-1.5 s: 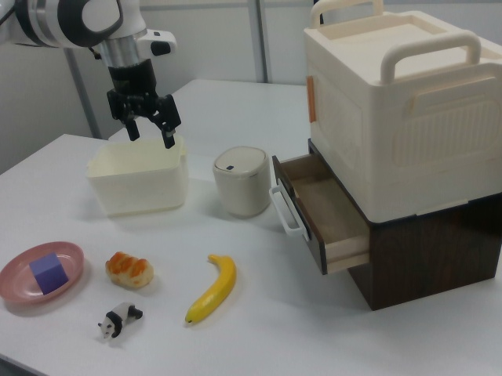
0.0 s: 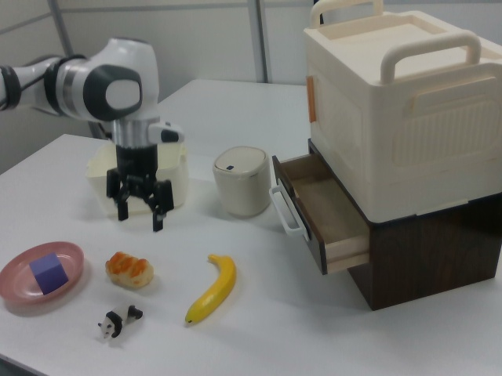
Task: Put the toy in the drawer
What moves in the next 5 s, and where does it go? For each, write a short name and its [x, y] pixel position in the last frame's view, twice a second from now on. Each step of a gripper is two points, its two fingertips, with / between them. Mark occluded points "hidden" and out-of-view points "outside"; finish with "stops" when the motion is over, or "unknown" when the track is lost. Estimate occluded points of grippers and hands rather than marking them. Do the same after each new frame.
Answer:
gripper: [159, 231]/[128, 222] [145, 276]/[113, 266] [135, 307]/[109, 297] [126, 314]/[108, 308] [123, 314]/[111, 309] [134, 260]/[121, 257] [177, 186]/[165, 183] [231, 169]/[212, 165] [215, 190]/[183, 184] [167, 261]/[134, 254] [133, 308]/[99, 301]

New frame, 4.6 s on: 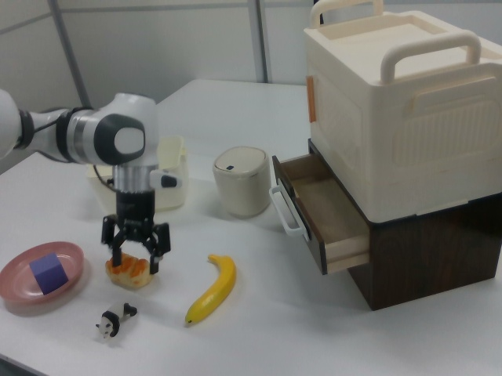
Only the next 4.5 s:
black and white panda toy: [115, 319] [115, 319] [113, 319] [152, 277] [203, 224] [254, 171] [280, 178] [305, 187] [315, 191] [315, 191]
gripper: [157, 272]/[123, 265] [128, 313]/[96, 307] [117, 319]/[102, 316] [127, 290]/[115, 288] [192, 208]/[181, 205] [260, 173]/[248, 173] [311, 170]/[297, 174] [308, 162]/[277, 167] [243, 158]/[212, 155] [191, 147]/[161, 142]

